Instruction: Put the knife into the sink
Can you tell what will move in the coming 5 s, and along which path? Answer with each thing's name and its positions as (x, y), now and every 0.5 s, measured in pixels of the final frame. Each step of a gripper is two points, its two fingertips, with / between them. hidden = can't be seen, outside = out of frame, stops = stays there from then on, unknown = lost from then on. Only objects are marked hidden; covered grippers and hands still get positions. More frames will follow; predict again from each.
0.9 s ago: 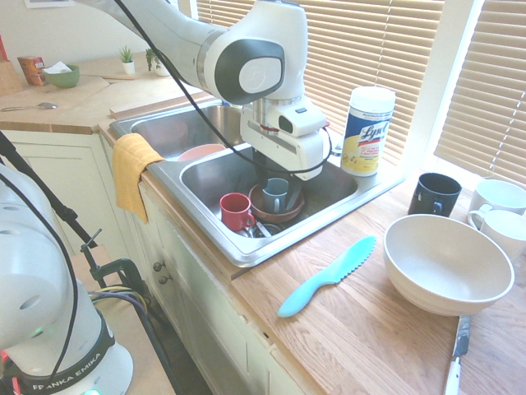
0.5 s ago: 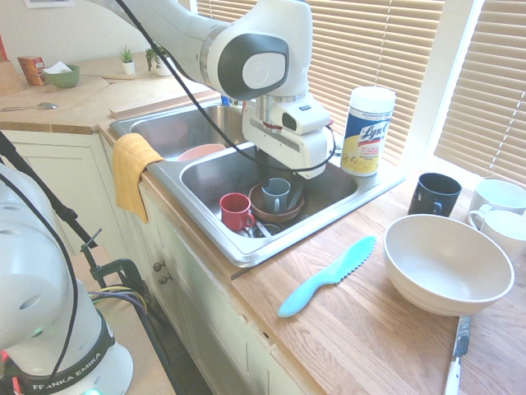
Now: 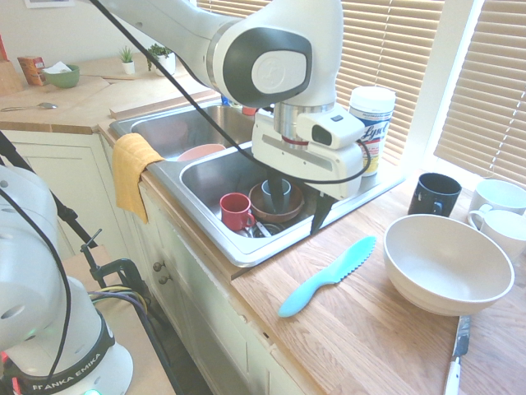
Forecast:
light blue serrated plastic knife: (327, 275) (327, 275) (327, 275) (327, 275) (327, 275) (325, 274) (320, 271) (317, 269) (323, 264) (327, 233) (326, 200)
gripper: (316, 231)/(283, 211) (315, 277)/(283, 251) (324, 292)/(291, 266) (332, 291)/(300, 266) (336, 288)/(303, 264) (332, 286)/(300, 261) (325, 281)/(303, 264) (318, 274)/(311, 269) (319, 272)/(314, 268) (331, 236)/(325, 232) (327, 210)/(321, 207)

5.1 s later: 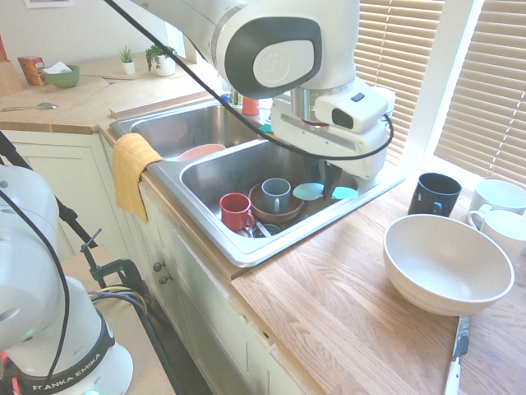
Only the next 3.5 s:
light blue serrated plastic knife: (325, 192) (291, 164) (250, 167) (269, 204) (269, 217) (268, 230) hidden hidden
gripper: (327, 200)/(321, 196) (292, 165)/(287, 163) (250, 170)/(246, 168) (265, 205)/(262, 203) (268, 217)/(265, 214) (266, 233)/(264, 231) (261, 246)/(258, 243) (262, 244)/(257, 238)

